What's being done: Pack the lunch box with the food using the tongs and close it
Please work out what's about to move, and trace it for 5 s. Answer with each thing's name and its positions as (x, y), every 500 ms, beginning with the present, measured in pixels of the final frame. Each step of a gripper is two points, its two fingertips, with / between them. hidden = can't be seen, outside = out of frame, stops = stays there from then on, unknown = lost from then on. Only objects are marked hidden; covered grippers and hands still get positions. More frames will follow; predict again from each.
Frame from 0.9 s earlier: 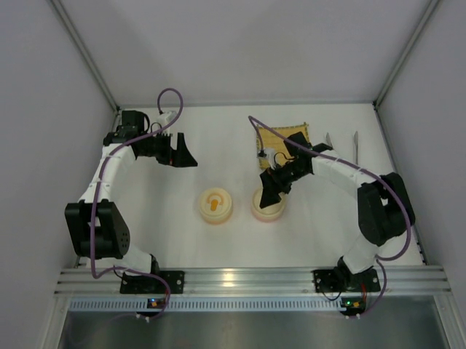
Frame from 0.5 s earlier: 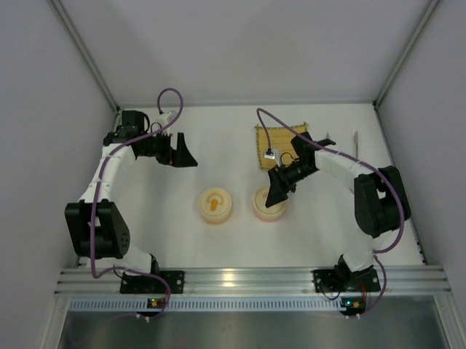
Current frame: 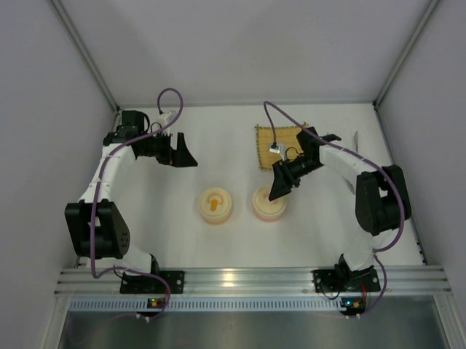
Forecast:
round cream container with orange lid tab: (216, 205) (216, 205) (216, 205) (216, 205) (216, 205) (216, 205) (217, 206) (219, 207) (222, 208) (225, 211) (226, 212)
round pink container with cream lid and pink tab: (269, 204) (269, 203) (269, 203) (269, 203) (269, 203) (269, 203) (268, 204) (267, 206) (264, 209) (261, 212) (260, 212)
robot's left gripper: (183, 160)/(197, 163) (183, 162)/(197, 165) (183, 162)/(197, 165) (183, 162)/(197, 165) (183, 162)/(197, 166) (182, 166)/(196, 170) (179, 188)/(192, 193) (195, 195)/(206, 200) (204, 197)/(215, 203) (204, 199)/(217, 207) (188, 159)/(204, 169)
robot's right gripper: (269, 199)/(274, 194) (276, 183)/(277, 182) (273, 192)/(273, 192) (269, 198)/(269, 198) (267, 209)/(267, 209) (266, 199)/(269, 196) (275, 190)/(281, 186) (274, 192)/(280, 189) (270, 199)/(273, 196) (266, 203)/(271, 199) (274, 168)/(287, 155)

